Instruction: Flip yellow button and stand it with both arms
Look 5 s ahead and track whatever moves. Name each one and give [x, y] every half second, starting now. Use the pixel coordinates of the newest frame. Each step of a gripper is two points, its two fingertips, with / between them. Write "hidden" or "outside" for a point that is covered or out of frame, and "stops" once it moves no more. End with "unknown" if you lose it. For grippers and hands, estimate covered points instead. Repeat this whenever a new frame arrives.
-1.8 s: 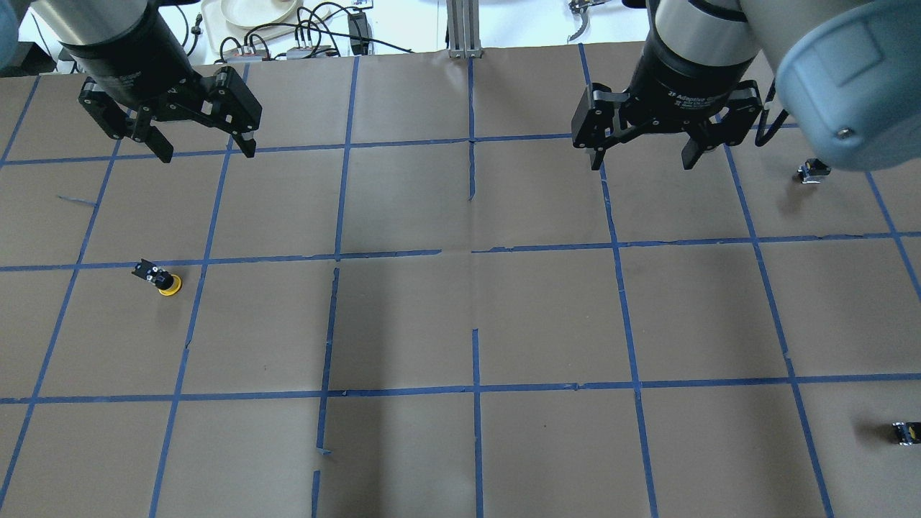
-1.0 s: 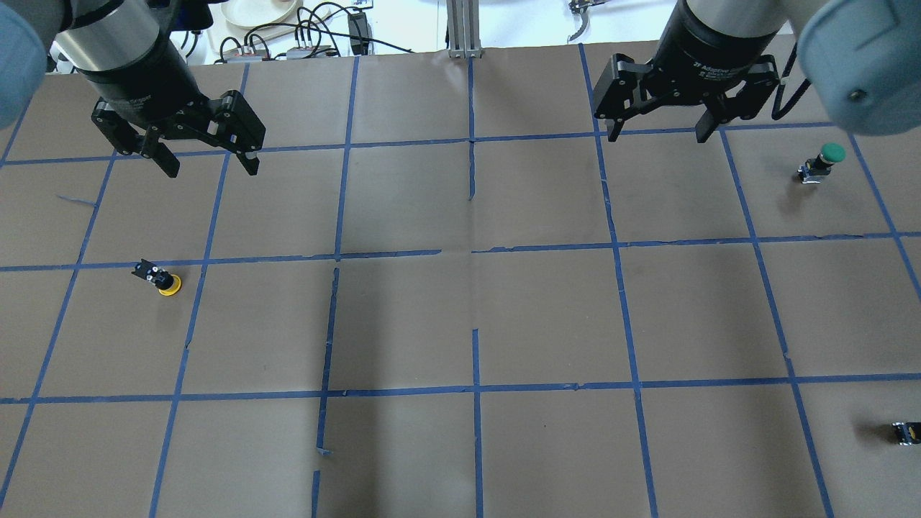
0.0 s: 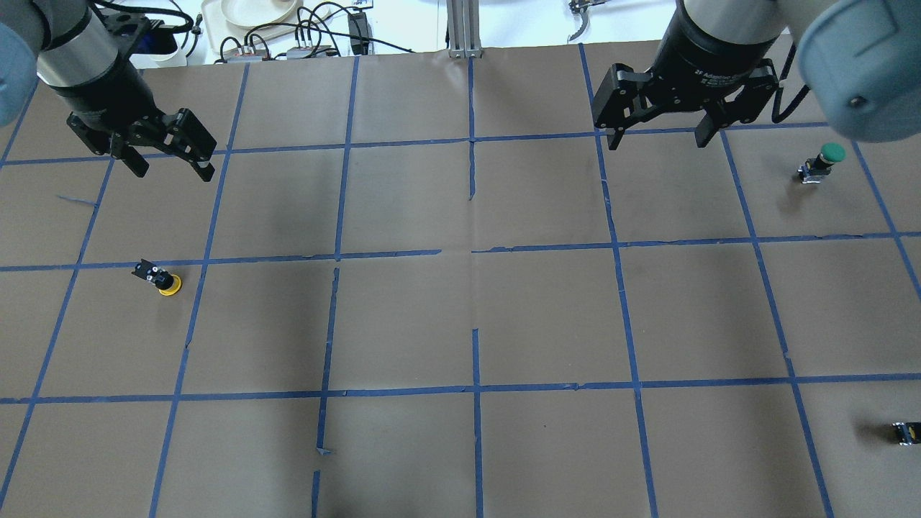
yellow push button: [158, 279] [158, 279] [158, 279] [158, 279] [158, 279] [165, 275] [196, 254] [228, 232] [320, 187] [406, 133] [444, 102]
robot's left gripper: [139, 177]/[196, 184] [125, 201]/[172, 219] [114, 235]/[156, 259] [125, 251]/[165, 271] [133, 262]/[172, 277] [141, 270]/[168, 279] [145, 260]/[164, 266] [189, 232]/[206, 233] [302, 187]/[318, 175] [404, 138]/[414, 113] [433, 106]/[436, 74]
robot's right gripper: [617, 144]/[697, 143] [616, 143]/[697, 143] [614, 144]/[695, 144] [615, 145]/[696, 144] [615, 145]/[696, 145] [616, 145]/[697, 144] [616, 145]/[697, 144] [617, 145]/[698, 144] [619, 145]/[700, 145] [619, 144]/[699, 144] [654, 129]/[732, 142]

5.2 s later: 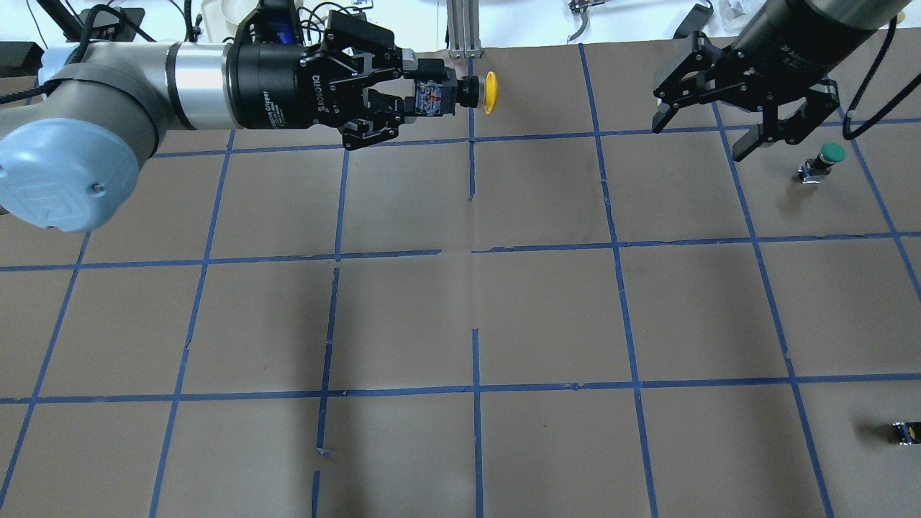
yellow push button: [453, 94] [478, 89] [481, 79] [481, 79] [481, 79] [481, 79] [481, 79] [481, 79] [481, 77] [482, 73] [502, 109]
robot's left gripper: [446, 105]/[448, 73] [470, 101]/[472, 67] [473, 94]/[473, 59] [474, 94]/[474, 59] [473, 93]/[473, 58] [473, 92]/[473, 58] [474, 92]/[474, 57] [474, 92]/[473, 57] [474, 93]/[473, 56] [458, 112]/[457, 35] [411, 132]/[423, 70]
robot's right gripper: [659, 128]/[732, 155] [611, 80]/[652, 158] [582, 21]/[598, 123] [566, 38]/[580, 133] [513, 41]/[528, 131] [505, 38]/[517, 124] [501, 49]/[510, 114] [500, 48]/[508, 107] [500, 57]/[506, 99] [501, 57]/[508, 99] [526, 116]/[541, 152]

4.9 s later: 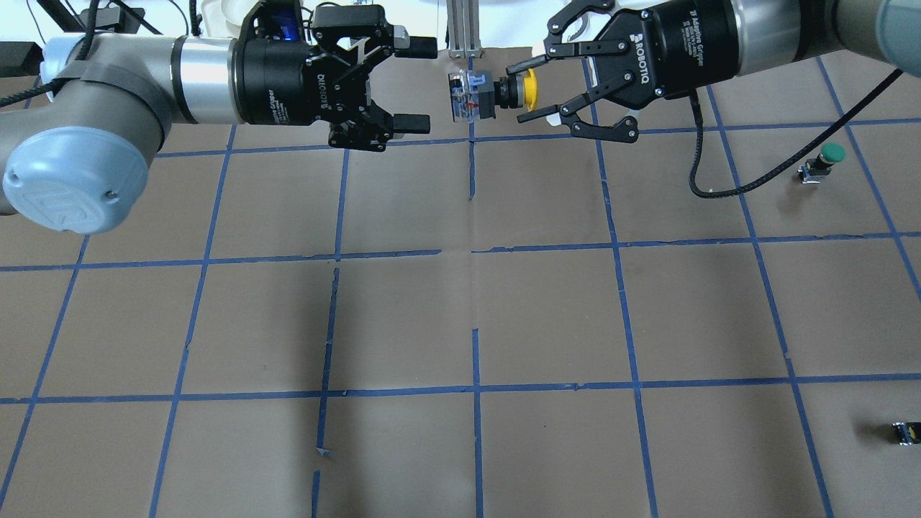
yellow push button: [492, 94] [555, 192] [618, 225] [681, 249] [745, 272] [831, 273] [870, 278] [872, 282] [865, 281] stops
robot's left gripper: [418, 129]/[429, 64] [383, 157]/[406, 106] [354, 190]/[389, 151] [309, 206]/[356, 181] [256, 209]/[312, 197] [237, 203]/[300, 202] [231, 194]/[295, 196] [215, 175]/[283, 177] [209, 178]/[282, 181] [230, 181]/[301, 181] [215, 194]/[292, 193]
robot's right gripper: [520, 102]/[533, 140] [564, 174]/[588, 198] [621, 231]/[647, 236] [677, 247]/[695, 234] [747, 269]/[748, 248] [840, 276]/[829, 251] [881, 289]/[864, 266] [885, 290]/[870, 269] [878, 296]/[857, 262] [917, 286]/[887, 232] outside/[905, 173]

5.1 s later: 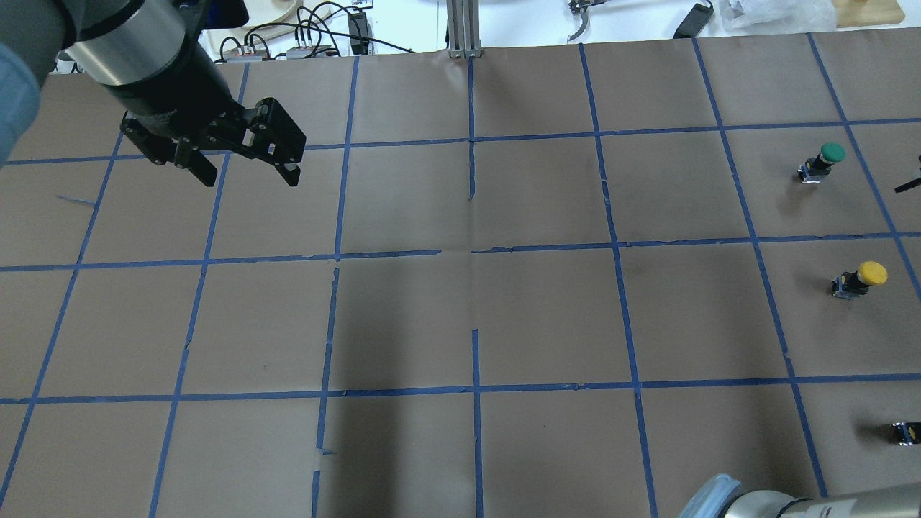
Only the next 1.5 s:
robot's left gripper: [215, 202]/[292, 200] [219, 220]/[294, 215] [227, 170]/[300, 164] [204, 185]/[283, 183]
robot's right gripper: outside/[904, 163] [874, 149]/[859, 91] [738, 132]/[752, 78] [656, 140]/[704, 96]

